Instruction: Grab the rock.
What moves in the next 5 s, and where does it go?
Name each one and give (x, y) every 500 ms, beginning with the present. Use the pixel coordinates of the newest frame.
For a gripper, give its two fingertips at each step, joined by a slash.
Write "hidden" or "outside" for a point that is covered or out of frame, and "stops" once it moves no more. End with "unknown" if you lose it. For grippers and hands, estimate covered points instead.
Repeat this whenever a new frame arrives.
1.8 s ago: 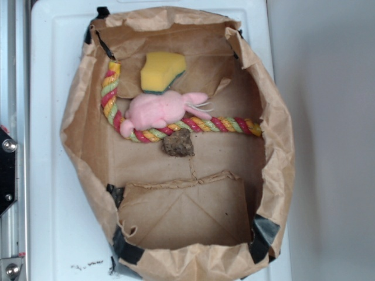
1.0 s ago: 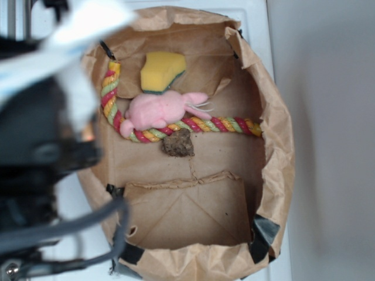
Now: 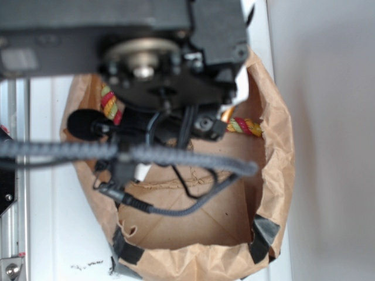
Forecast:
black robot gripper: (164, 67)/(179, 129) (162, 75)/(186, 131) (179, 86)/(201, 140) (201, 84)/(220, 132) (204, 83)/(223, 130) (202, 87)/(221, 133) (196, 100)/(214, 145) (187, 116)/(206, 161) (186, 118)/(205, 164) (186, 120)/(204, 165) (182, 122)/(200, 167)

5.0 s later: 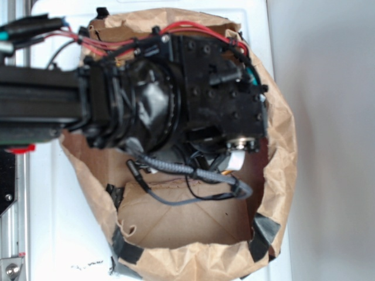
black robot gripper: (182, 122)/(200, 167) (173, 125)/(193, 169) (171, 126)/(191, 170) (171, 126)/(191, 170) (172, 128)/(192, 171) (172, 128)/(192, 171) (172, 129)/(192, 171) (172, 131)/(189, 167) (173, 133)/(187, 160) (174, 134)/(186, 158) (168, 133)/(180, 157)

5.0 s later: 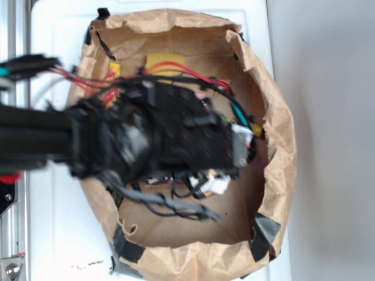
multicolored twisted rope: (165, 119) (164, 111) (164, 111) (163, 109) (157, 104) (151, 106) stops
pink plush bunny: (161, 111) (157, 108) hidden (154, 106) (150, 104) hidden (143, 101) stops
black robot gripper: (168, 133)/(180, 157) (155, 126)/(170, 149) (154, 126)/(169, 149) (153, 122)/(167, 145) (152, 118)/(169, 140) (144, 124)/(164, 141) (141, 124)/(164, 137) (155, 123)/(180, 135) (173, 129)/(200, 139) (181, 126)/(210, 134) (185, 124)/(216, 132)

